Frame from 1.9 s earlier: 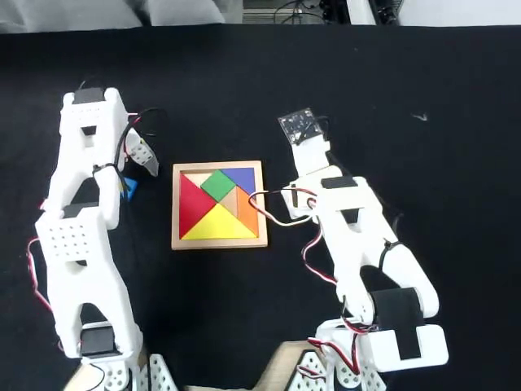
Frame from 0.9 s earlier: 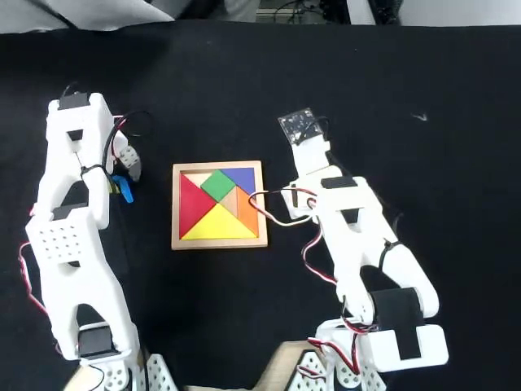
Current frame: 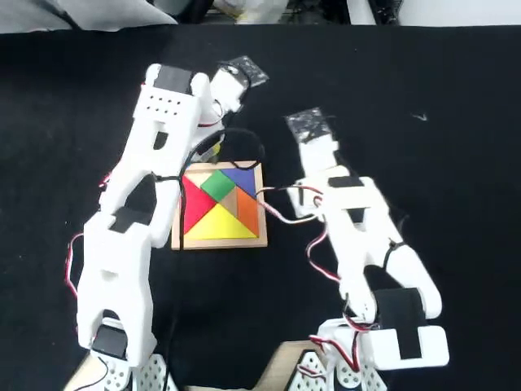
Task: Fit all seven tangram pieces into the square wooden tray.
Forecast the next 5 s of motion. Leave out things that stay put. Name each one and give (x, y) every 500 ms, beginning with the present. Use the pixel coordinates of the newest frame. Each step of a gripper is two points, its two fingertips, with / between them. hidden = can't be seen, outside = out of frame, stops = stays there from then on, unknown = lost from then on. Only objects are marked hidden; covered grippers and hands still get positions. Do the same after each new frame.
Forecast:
small blue triangle: (198, 154) (194, 169) (193, 171) (196, 174) (205, 174) (202, 174) (199, 174) (196, 175) (195, 177) (197, 182) (206, 187)
left gripper: (193, 159)/(201, 160) (190, 173)/(199, 173) (189, 175)/(199, 176) (192, 178)/(203, 180) (202, 179)/(213, 180) (199, 177)/(210, 179) (196, 175)/(206, 177) (191, 172)/(200, 173) (180, 163)/(188, 164) (181, 169)/(189, 170) (193, 175)/(201, 177)
right gripper: (304, 202)/(336, 193) (325, 198)/(357, 192) stops

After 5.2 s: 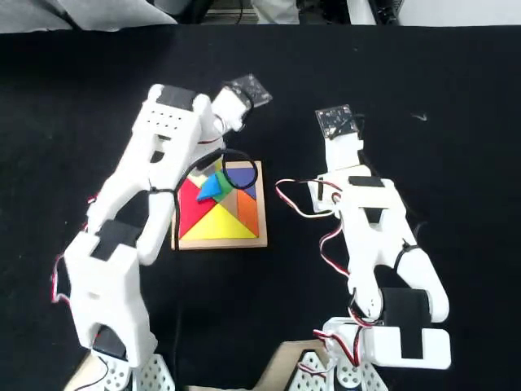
small blue triangle: (209, 189) (206, 188) (195, 190) (191, 191) (193, 191) (197, 193) (205, 200) (204, 199) (203, 196) stops
left gripper: (196, 173)/(204, 175) (203, 200)/(209, 202) (191, 197)/(198, 199) (181, 184)/(188, 186) (185, 179)/(192, 180) (196, 181)/(203, 182) (213, 191)/(220, 193) (200, 211)/(207, 213) (197, 199)/(204, 200) (196, 189)/(202, 191) (203, 192)/(209, 193)

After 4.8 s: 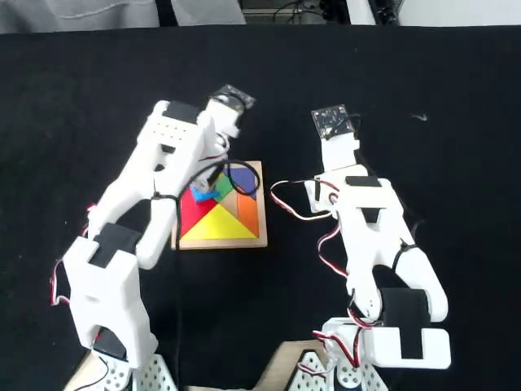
small blue triangle: (202, 194) (201, 194) (195, 186) (196, 182) (198, 178) stops
left gripper: (199, 190)/(206, 191) (208, 195)/(214, 196) (200, 187)/(207, 189) (182, 173)/(189, 174) (164, 159)/(171, 160) (98, 114)/(106, 115) (26, 109)/(35, 110) (5, 190)/(14, 191) (41, 208)/(50, 210) (96, 168)/(102, 171) (114, 184)/(119, 186)
right gripper: (321, 198)/(353, 192) (321, 198)/(353, 192) (321, 198)/(353, 192) (321, 198)/(353, 192) (321, 198)/(353, 192) (328, 186)/(364, 181) (359, 143)/(416, 140) (413, 201)/(474, 200) (415, 254)/(495, 252) (381, 204)/(447, 198) (364, 212)/(419, 210)

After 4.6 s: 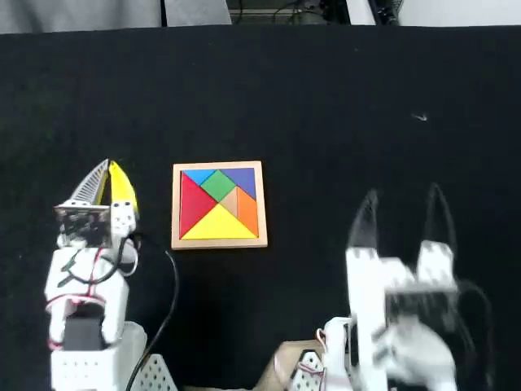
left gripper: (107, 159)/(112, 161) (116, 190)/(121, 192) (124, 222)/(130, 223) (130, 250)/(137, 251) (130, 265)/(137, 266) stops
right gripper: (374, 190)/(435, 183) (361, 217)/(415, 216) (349, 245)/(395, 250) (338, 268)/(378, 276) (333, 275)/(373, 277) stops

